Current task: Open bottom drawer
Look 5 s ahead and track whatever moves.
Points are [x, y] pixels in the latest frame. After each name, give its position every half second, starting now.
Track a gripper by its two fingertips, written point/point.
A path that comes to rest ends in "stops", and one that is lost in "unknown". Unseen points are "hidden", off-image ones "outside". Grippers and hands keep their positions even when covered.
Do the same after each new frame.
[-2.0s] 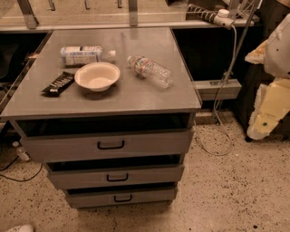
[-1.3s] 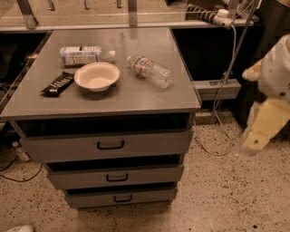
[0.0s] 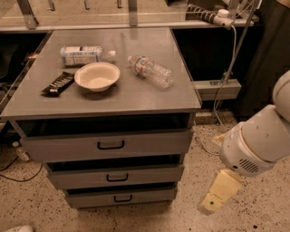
robot gripper with yellow fingers: [203, 212]/[213, 140] [183, 225]/[194, 157] [157, 230]/[168, 175] [155, 230]/[168, 174] [153, 230]/[168, 174] [153, 230]/[169, 182] [154, 230]/[171, 184] [151, 230]/[169, 187] [149, 230]/[167, 190] [147, 230]/[165, 192] [143, 230]/[162, 194]

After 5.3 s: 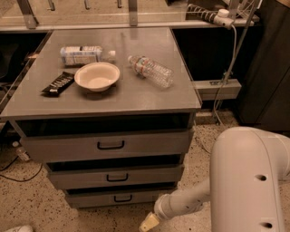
robot gripper with yellow fingers: [141, 230]/[160, 195] [138, 227]/[158, 195] [135, 223]/[157, 193] [133, 219]/[156, 189] [133, 214]/[156, 186] [133, 211]/[156, 185] [133, 210]/[155, 184] [132, 212]/[155, 184] [132, 213]/[155, 185] [134, 216]/[157, 187] [135, 216]/[158, 188]

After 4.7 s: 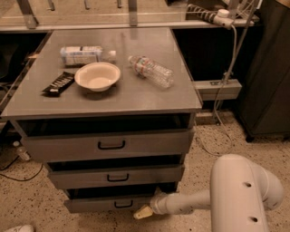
robot gripper with yellow fingers: [135, 217]/[158, 188] [136, 219]/[159, 190] [138, 222]/[161, 192] [138, 221]/[161, 192] [138, 220]/[161, 191] [137, 219]/[160, 190] [136, 218]/[159, 188] [139, 222]/[162, 192] [145, 224]/[169, 195] [152, 230]/[174, 214] [152, 230]/[174, 214]

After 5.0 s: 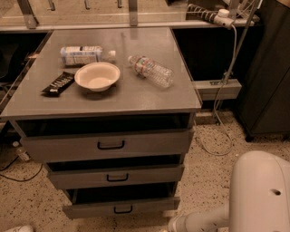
robot gripper with yellow fingers: [152, 230]/[174, 214] [147, 229]/[172, 201] [142, 221]/[166, 190] [140, 221]/[162, 190] [139, 221]/[159, 189] [137, 223]/[157, 190] [139, 225]/[158, 192] [139, 227]/[159, 193] [141, 230]/[160, 194] [143, 230]/[162, 194] [146, 226]/[164, 191]

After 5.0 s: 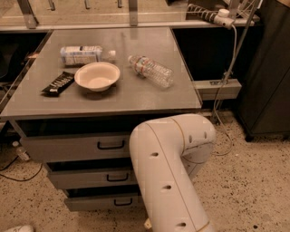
robot gripper with yellow fingers: [146, 226]/[164, 191] [146, 225]/[164, 191] [144, 222]/[164, 188] [142, 219]/[163, 187] [140, 218]/[161, 186] [138, 217]/[159, 186] [136, 215]/[158, 184] [135, 214]/[156, 184] [134, 216]/[155, 185] [134, 217]/[155, 186] [135, 220]/[156, 188]

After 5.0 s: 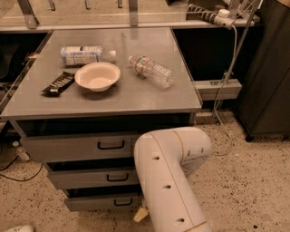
gray drawer with black handle: [121, 198] [121, 199] [121, 200] [121, 201] [121, 202] [121, 204] [121, 205] [121, 210] stops
robot gripper with yellow fingers: [135, 220]/[156, 188] [136, 222]/[157, 190] [136, 223]/[157, 191] [137, 225]/[158, 193] [138, 227]/[159, 195] [139, 230]/[159, 198] [140, 230]/[160, 202] [143, 230]/[163, 209] [144, 230]/[164, 211] [144, 230]/[164, 209] [144, 230]/[163, 204]

